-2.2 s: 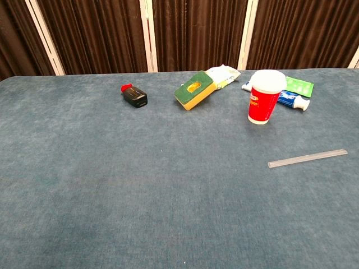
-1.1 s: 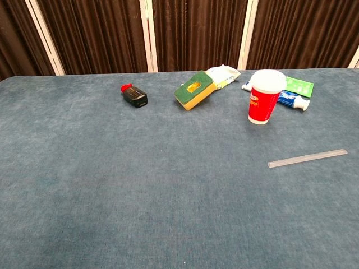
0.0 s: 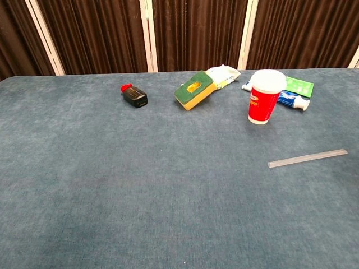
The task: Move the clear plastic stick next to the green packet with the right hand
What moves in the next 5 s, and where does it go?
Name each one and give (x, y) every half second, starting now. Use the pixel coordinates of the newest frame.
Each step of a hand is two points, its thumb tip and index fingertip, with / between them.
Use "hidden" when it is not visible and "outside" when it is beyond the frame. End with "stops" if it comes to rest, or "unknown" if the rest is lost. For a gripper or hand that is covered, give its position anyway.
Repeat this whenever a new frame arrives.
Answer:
clear plastic straw: (308, 159) (308, 159) (308, 159) (308, 159) (308, 159) (308, 159) (308, 159) (307, 160) (305, 131) (328, 44) (323, 1)
right robot hand: outside (311, 136)/(306, 121) (301, 149)/(297, 137) (300, 158)/(297, 146) (300, 162)/(299, 152) (299, 164)/(299, 156) (297, 164)/(298, 157) (296, 164)/(297, 157) (293, 133)/(294, 126) outside outside

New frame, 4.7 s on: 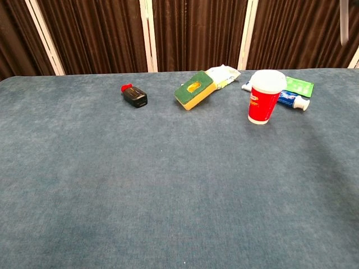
clear plastic straw: (344, 2) (309, 0) (296, 7) (301, 16) (304, 21) (303, 29) (297, 33) (294, 36) (287, 54) (282, 72) (279, 77)
right robot hand: outside outside outside (305, 1)/(308, 1) (304, 6)/(308, 7) (303, 13)/(308, 15) (296, 20)/(301, 22) (292, 25)/(297, 26) (286, 29)/(293, 30) (293, 23)/(300, 24) (315, 15)/(325, 12)

